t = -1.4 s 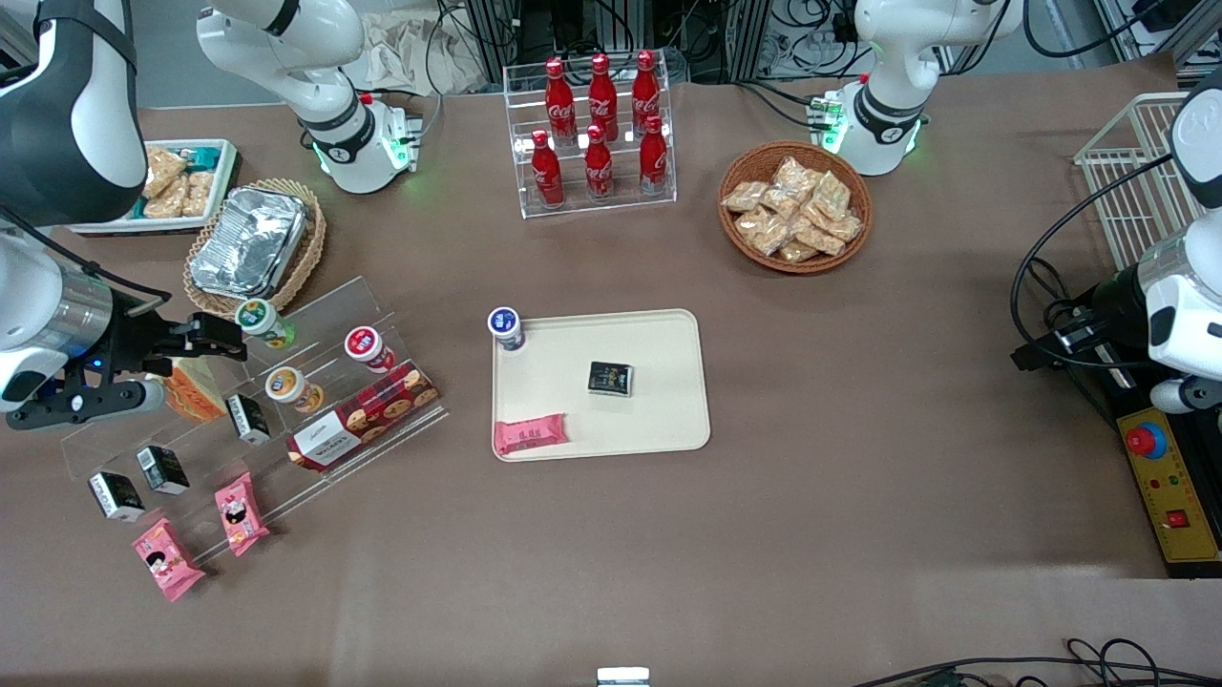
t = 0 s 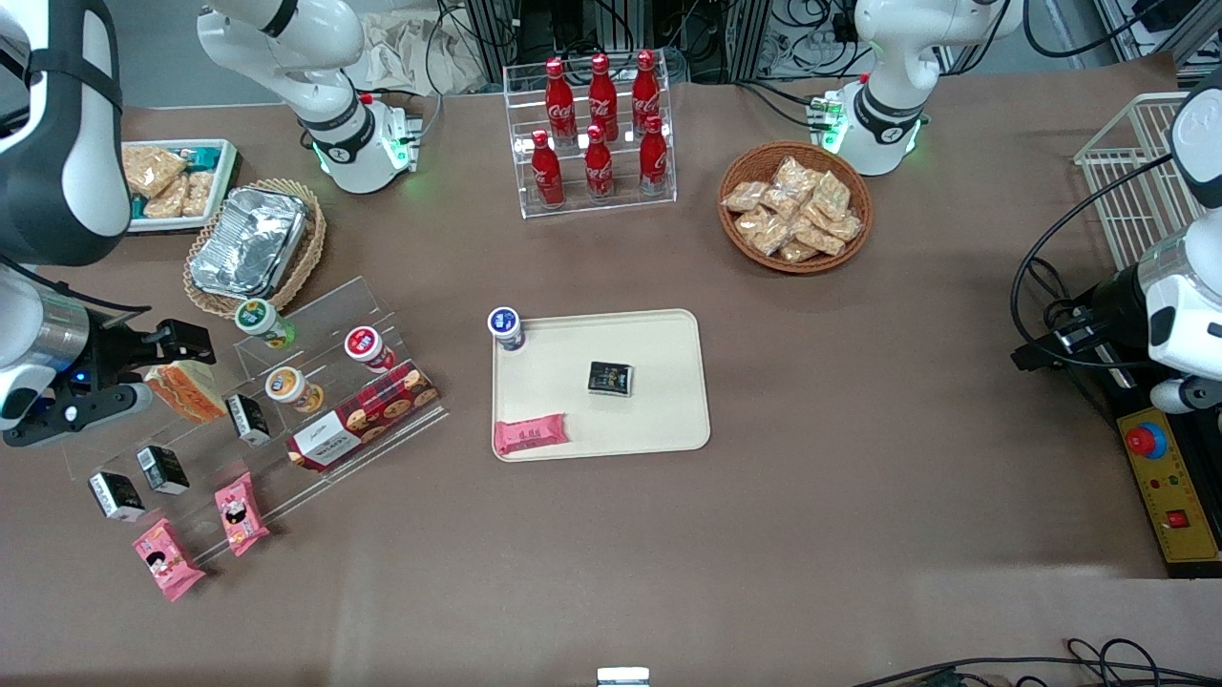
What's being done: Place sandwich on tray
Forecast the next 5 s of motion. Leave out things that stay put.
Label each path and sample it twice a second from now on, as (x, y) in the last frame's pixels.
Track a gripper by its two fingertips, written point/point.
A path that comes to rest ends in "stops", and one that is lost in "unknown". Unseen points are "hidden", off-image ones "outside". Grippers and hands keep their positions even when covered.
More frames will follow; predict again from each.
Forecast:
wrapped triangular sandwich: (187, 387) (189, 389) (187, 387) (189, 389) (189, 389) (187, 391) (245, 389) (303, 388) (488, 391) (588, 413) (619, 427)
gripper: (146, 381)/(212, 357) (145, 389)/(208, 361) (129, 397)/(186, 367) (146, 393)/(199, 364) (157, 389)/(190, 370) (160, 389)/(174, 381) (156, 391)/(167, 384) (265, 381)/(274, 371) (460, 378)/(465, 367) (573, 405)/(575, 396) (601, 422)/(603, 413)

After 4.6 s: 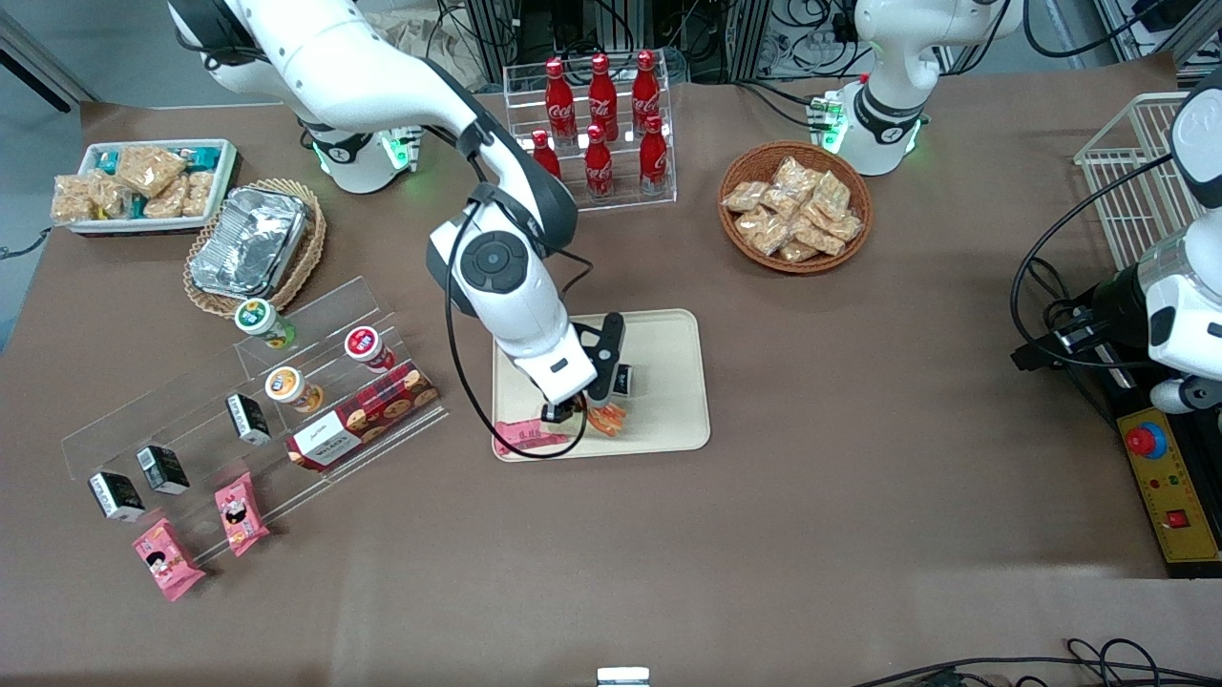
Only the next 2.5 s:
wrapped triangular sandwich: (600, 416) (619, 428) (620, 430) (607, 431) stops
gripper: (577, 410)/(579, 400) (602, 424)/(604, 415) (611, 423)/(617, 404) (597, 437)/(613, 393) (473, 436)/(512, 385) (299, 405)/(356, 363)

